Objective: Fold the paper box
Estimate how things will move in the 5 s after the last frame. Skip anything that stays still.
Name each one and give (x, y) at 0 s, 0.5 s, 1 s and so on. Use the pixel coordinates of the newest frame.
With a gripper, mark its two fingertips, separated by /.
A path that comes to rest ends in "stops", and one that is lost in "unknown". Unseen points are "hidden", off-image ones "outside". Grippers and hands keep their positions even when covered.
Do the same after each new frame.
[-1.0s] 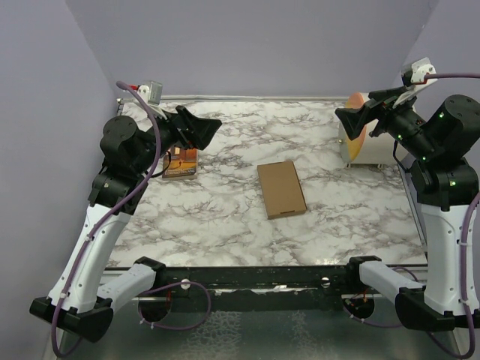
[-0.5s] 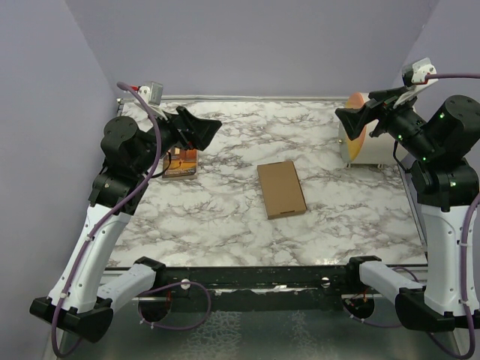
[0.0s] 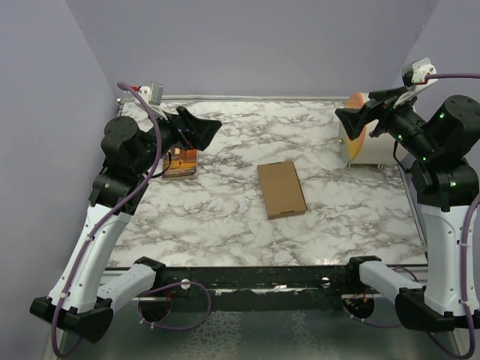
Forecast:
robot's left gripper: (196, 117)/(219, 121) (196, 117)/(219, 121) (196, 117)/(219, 121) (196, 118)/(219, 122) (196, 118)/(219, 122) (196, 118)/(219, 122) (196, 118)/(219, 123) (198, 123)/(220, 126) (197, 124)/(219, 127) (194, 131)/(216, 134) (196, 136)/(218, 139)
robot's right gripper: (338, 109)/(370, 93) (338, 109)/(370, 93) (338, 109)/(370, 93) (338, 109)/(370, 94) (338, 110)/(371, 94) (338, 110)/(371, 94) (338, 110)/(370, 95) (337, 112)/(369, 96) (336, 112)/(368, 98) (335, 115)/(366, 100) (334, 118)/(365, 103)

